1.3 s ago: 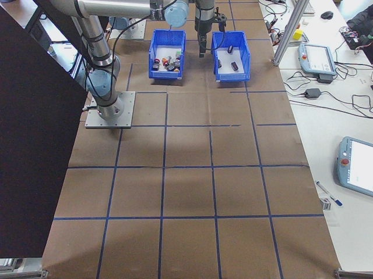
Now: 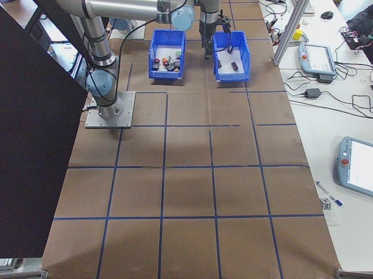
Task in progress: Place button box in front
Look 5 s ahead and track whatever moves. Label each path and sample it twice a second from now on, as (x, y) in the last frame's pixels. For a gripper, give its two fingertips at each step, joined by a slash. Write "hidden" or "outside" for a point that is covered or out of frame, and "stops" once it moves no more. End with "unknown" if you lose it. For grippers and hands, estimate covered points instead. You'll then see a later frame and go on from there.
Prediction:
blue bin with coloured buttons: (167, 55) (167, 55) (167, 55) (167, 55) (167, 55) (167, 55) (167, 55) (168, 54) (170, 53) (180, 48) (198, 45)
blue bin with dark cylinders: (231, 56) (231, 56) (231, 56) (231, 56) (231, 56) (231, 56) (231, 56) (235, 54) (239, 51) (246, 57) (247, 70)
robot's left gripper: outside outside outside/(182, 3) (155, 8)/(168, 13) (151, 26)/(165, 29) (149, 40)/(162, 43) (145, 45)/(157, 48) (149, 49)/(154, 50) (154, 50)/(154, 50) (166, 43)/(166, 43) (184, 37)/(184, 37)
robot's right gripper: (204, 48)/(206, 60) (211, 44)/(219, 54) (216, 36)/(229, 42) (214, 32)/(229, 33) (209, 39)/(223, 40) (210, 48)/(223, 49) (215, 51)/(218, 51) (216, 50)/(218, 50) (219, 45)/(221, 45) (230, 49)/(231, 49) (231, 65)/(233, 65)

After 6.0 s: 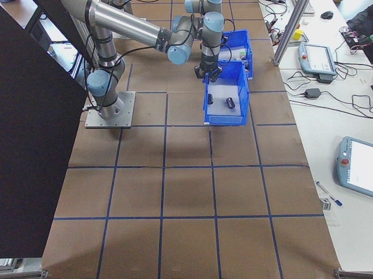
blue bin with dark cylinders: (226, 93) (217, 94) (209, 94) (201, 94) (196, 93) (192, 93) (188, 89) (184, 81) (181, 74) (180, 68) (178, 62)
robot's left gripper: (218, 54)/(218, 54) (216, 53)/(217, 53) (215, 53)/(215, 53) (213, 53)/(216, 53) (208, 50)/(222, 50) (210, 41)/(224, 41) (202, 14)/(213, 19) outside/(194, 2) outside outside outside
robot's right gripper: (206, 83)/(208, 83) (197, 86)/(198, 86) (188, 87)/(190, 87) (181, 87)/(182, 87) (176, 86)/(178, 86) (173, 84)/(174, 84) (170, 82)/(171, 82) (166, 75)/(168, 75) (165, 65)/(166, 65) (164, 56)/(166, 56) (163, 53)/(164, 53)

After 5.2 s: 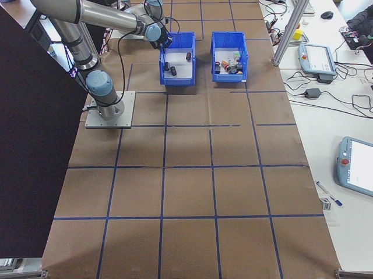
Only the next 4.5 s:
robot's right gripper: (163, 53)/(164, 53) (163, 56)/(166, 56) (157, 54)/(171, 53) (159, 49)/(173, 49) (171, 46)/(186, 48) (186, 47)/(198, 54) (194, 43)/(197, 54) (200, 41)/(200, 52) (198, 42)/(197, 54) (198, 43)/(197, 54)

